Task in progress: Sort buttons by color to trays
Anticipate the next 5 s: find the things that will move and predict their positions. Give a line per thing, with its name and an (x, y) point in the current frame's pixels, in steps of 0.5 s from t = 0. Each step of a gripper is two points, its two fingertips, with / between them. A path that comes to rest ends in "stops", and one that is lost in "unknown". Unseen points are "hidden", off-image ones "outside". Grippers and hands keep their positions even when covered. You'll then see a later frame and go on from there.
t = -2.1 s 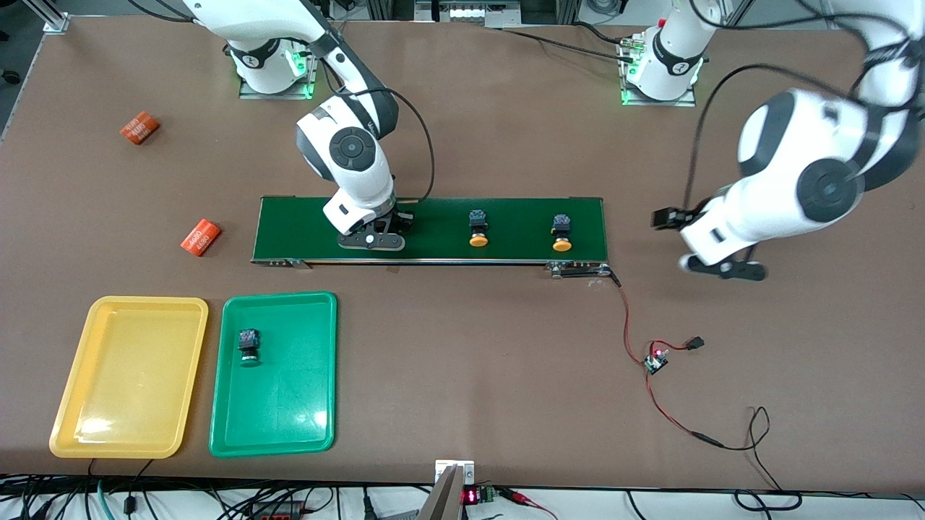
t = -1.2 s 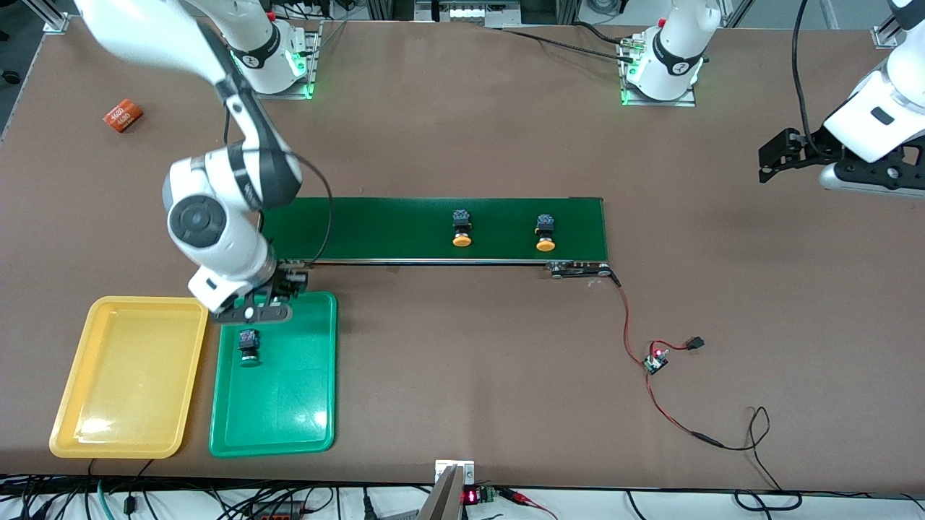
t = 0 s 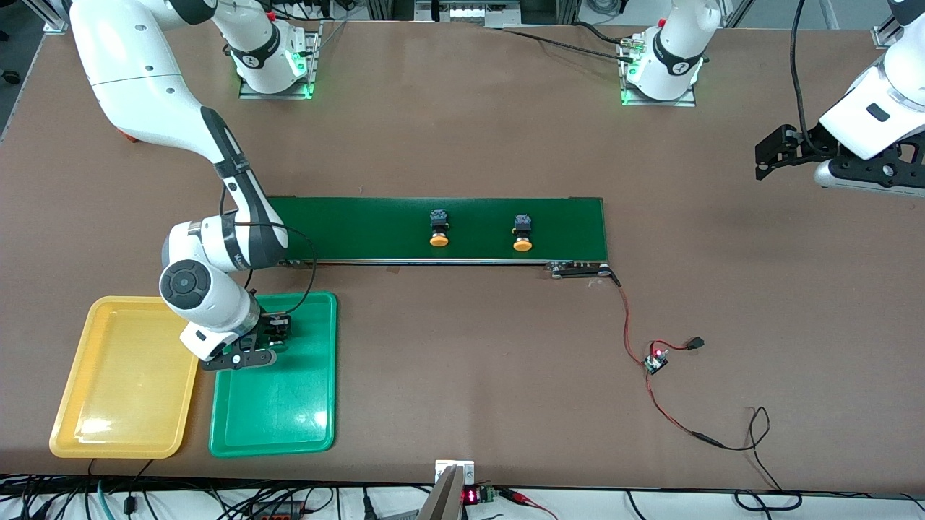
yellow push button: (438, 228) (429, 228) (419, 228) (410, 228) (401, 229) (366, 243) (306, 267) (246, 292) (206, 309) (173, 324) (140, 338)
yellow push button: (522, 233) (512, 233) (502, 233) (494, 233) (484, 233) (475, 233) (466, 233) (458, 233) (448, 233) (439, 233) (430, 233)
robot's right gripper: (255, 338)/(283, 336) (255, 311)/(296, 307) (333, 239)/(374, 239) (369, 221)/(409, 222) (377, 224)/(414, 224) (387, 228)/(404, 228) (358, 245)/(376, 245) (247, 290)/(267, 289) (165, 306)/(184, 302) (112, 334)/(132, 329) (102, 340)/(136, 331)

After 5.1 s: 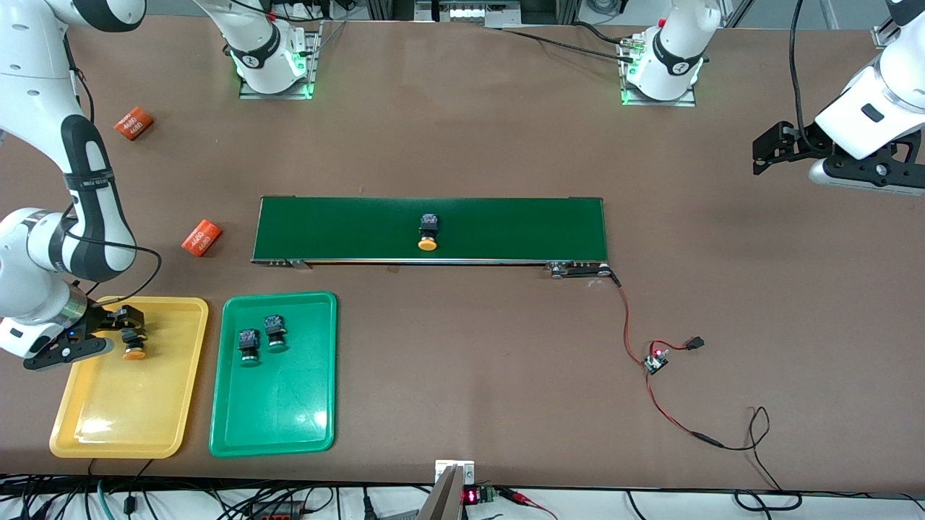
yellow push button: (428, 233) (418, 233) (409, 233) (400, 233) (391, 233) (383, 233) (374, 232) (367, 235) (331, 256) (259, 291) (203, 318)
robot's right gripper: (97, 341)/(137, 330) (130, 304)/(172, 293) (214, 250)/(256, 246) (288, 235)/(328, 232) (324, 232)/(364, 233) (345, 225)/(383, 228) (350, 228)/(388, 230) (363, 233)/(379, 235) (312, 259)/(330, 259) (221, 307)/(238, 304) (186, 318)/(203, 315)

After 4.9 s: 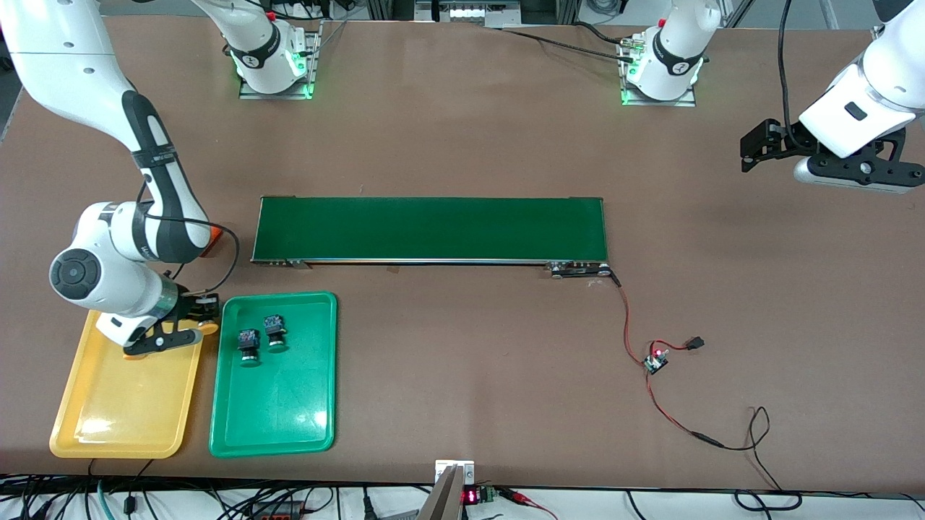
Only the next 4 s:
yellow push button: (205, 316) (195, 322) (186, 328) (178, 332) stops
robot's right gripper: (196, 317)/(213, 314) (166, 324)/(184, 320) (153, 330)/(189, 322) (129, 309)/(175, 303) (73, 213)/(132, 209) (58, 156)/(119, 152) (64, 152)/(124, 149) stops

